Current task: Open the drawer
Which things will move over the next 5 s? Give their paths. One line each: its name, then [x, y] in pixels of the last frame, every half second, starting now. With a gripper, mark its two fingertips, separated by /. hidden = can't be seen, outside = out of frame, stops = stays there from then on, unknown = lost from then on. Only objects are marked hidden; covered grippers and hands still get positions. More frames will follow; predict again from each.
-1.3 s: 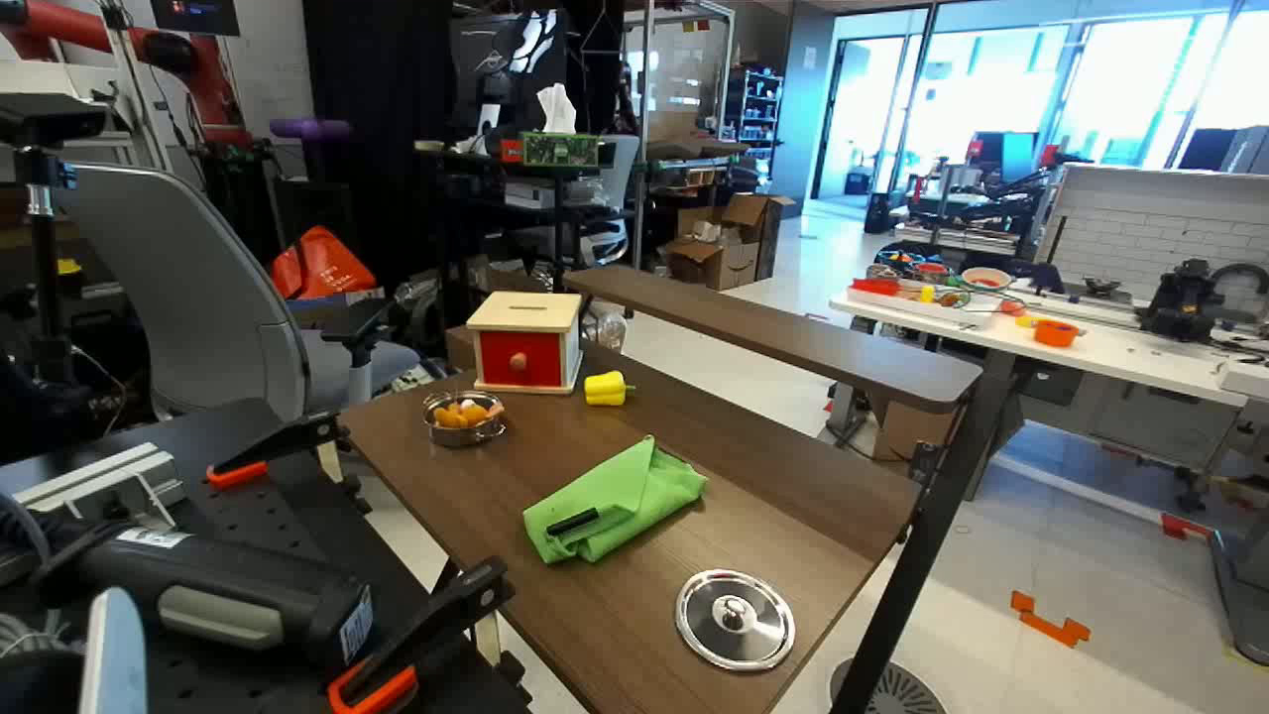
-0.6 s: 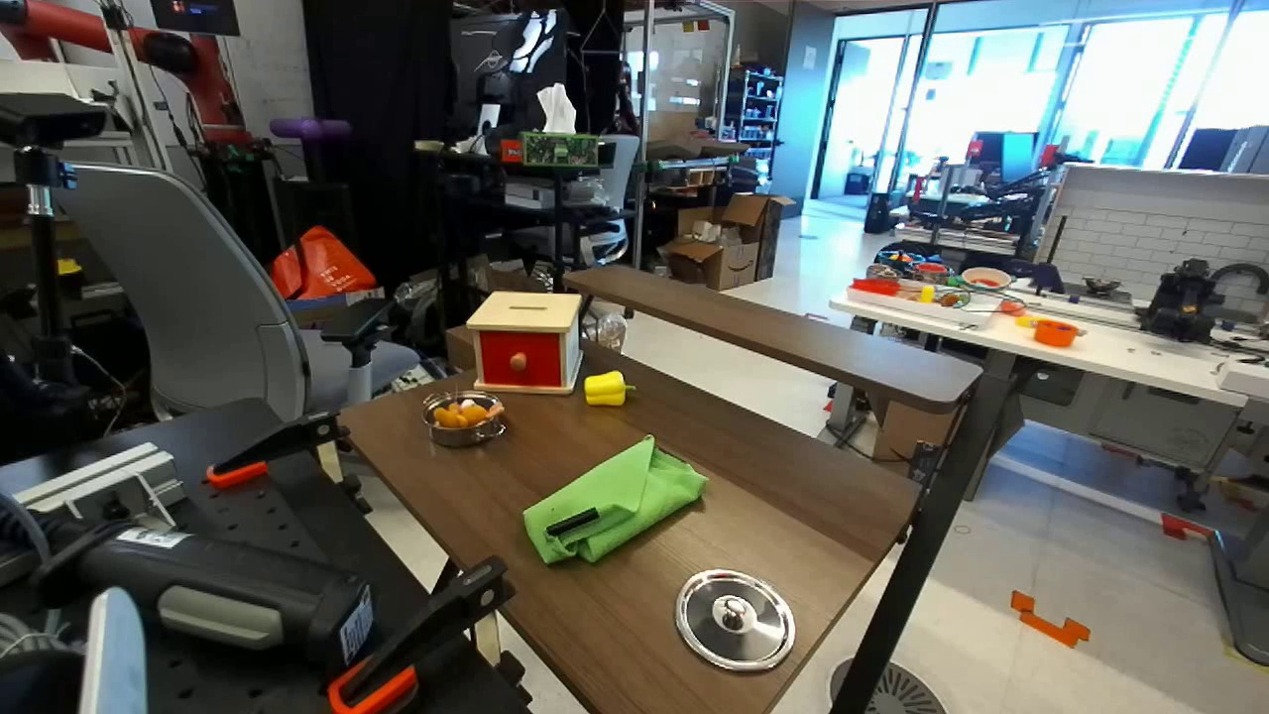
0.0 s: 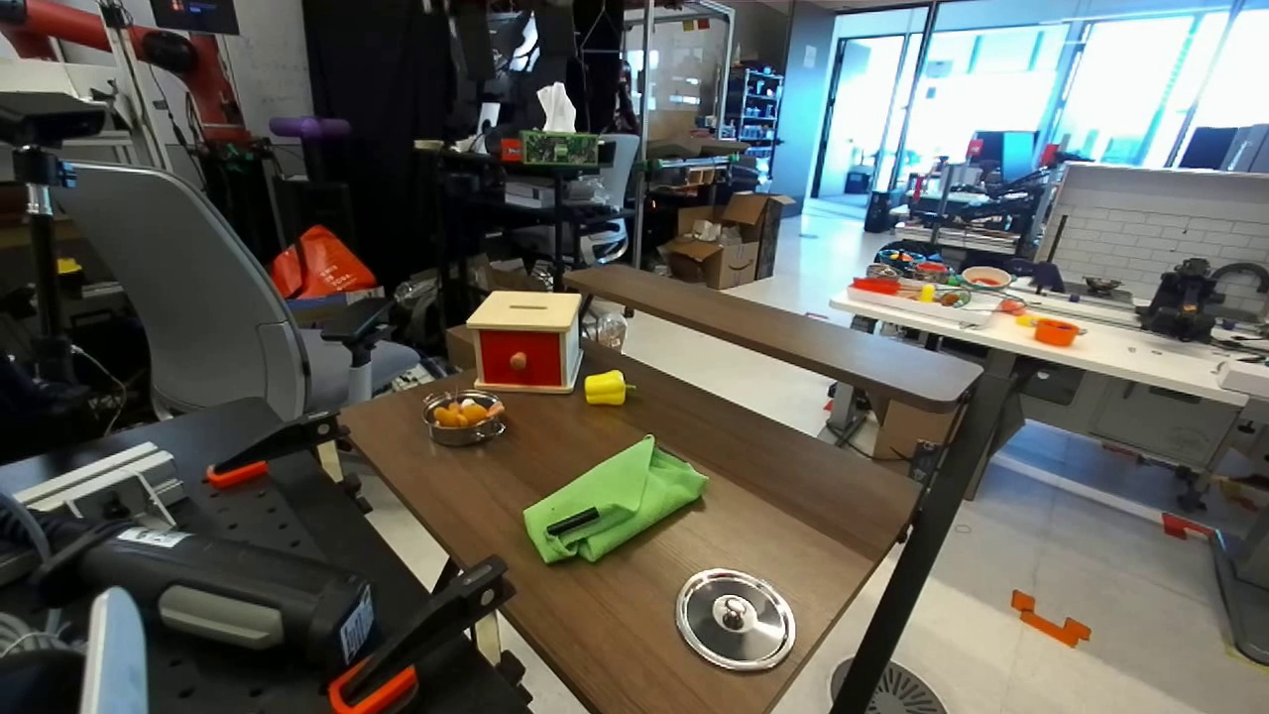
gripper: [560, 56]/[488, 79] [551, 233]/[482, 231] [557, 307]/[489, 306] [569, 343]/[507, 340] [554, 355]/[493, 353] [558, 366]/[498, 364] [547, 367]/[489, 366] [548, 366]/[490, 365] [543, 373]/[502, 373] [529, 380]/[515, 379] [525, 386]/[519, 386]

